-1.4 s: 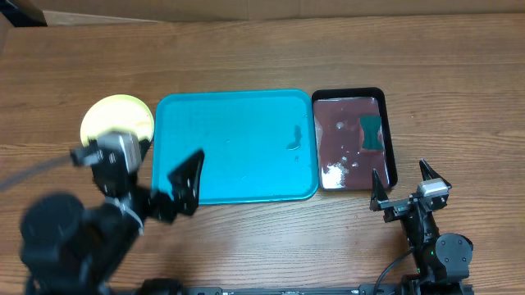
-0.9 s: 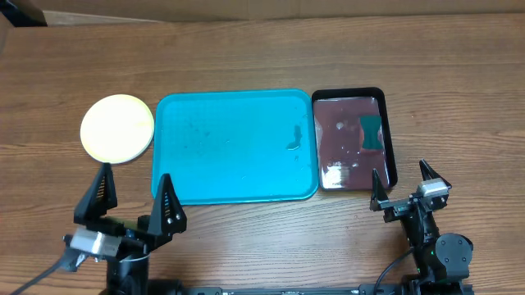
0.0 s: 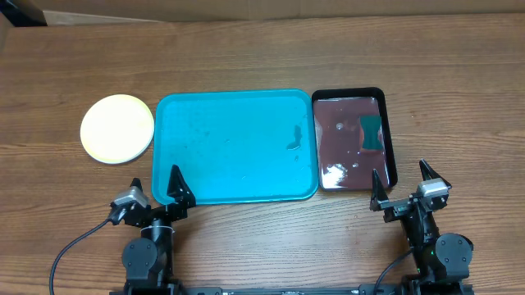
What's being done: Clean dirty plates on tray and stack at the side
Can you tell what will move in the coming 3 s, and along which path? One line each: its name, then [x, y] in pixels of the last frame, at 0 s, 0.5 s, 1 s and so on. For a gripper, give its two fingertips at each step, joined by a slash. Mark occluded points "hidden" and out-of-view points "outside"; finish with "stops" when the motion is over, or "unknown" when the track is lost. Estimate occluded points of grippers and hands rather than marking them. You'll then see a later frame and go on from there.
robot's left gripper: [138, 179]/[174, 167] [146, 173]/[190, 173] stops

